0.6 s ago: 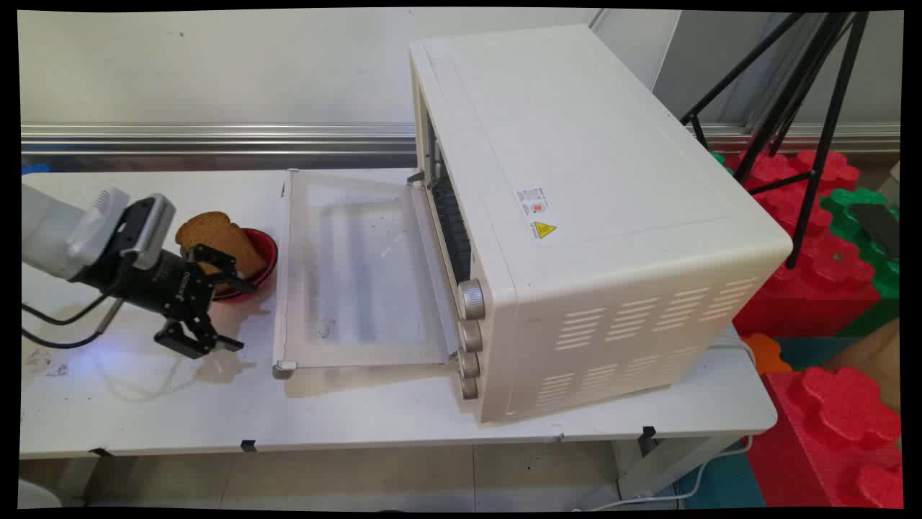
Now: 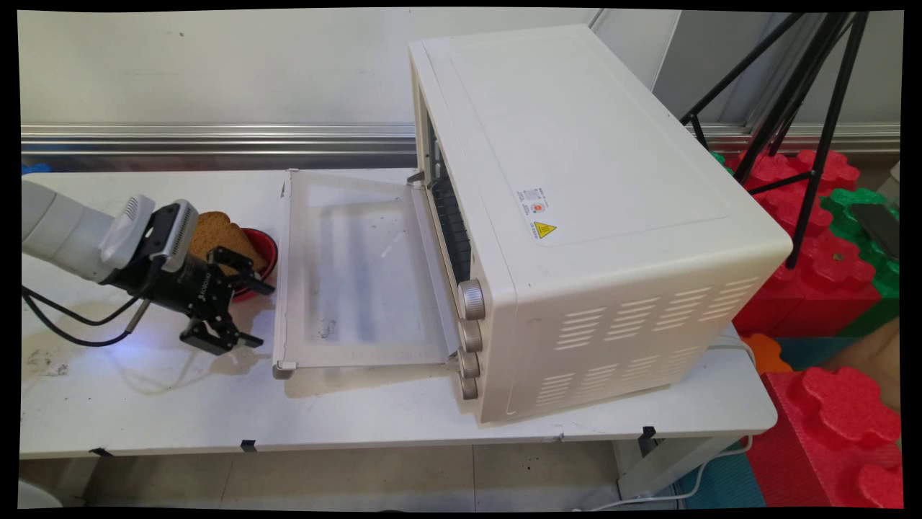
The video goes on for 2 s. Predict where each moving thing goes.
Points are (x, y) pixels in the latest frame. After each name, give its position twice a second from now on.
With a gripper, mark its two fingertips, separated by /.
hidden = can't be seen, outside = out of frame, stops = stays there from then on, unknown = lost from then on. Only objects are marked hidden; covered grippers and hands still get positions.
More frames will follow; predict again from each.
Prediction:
glass oven door: (359, 271) (359, 271) (359, 271) (359, 264) (359, 252)
black robot gripper: (272, 291)/(261, 343) (279, 309)/(274, 325) (280, 307)/(277, 315) (285, 293)/(283, 301) (292, 275)/(291, 283)

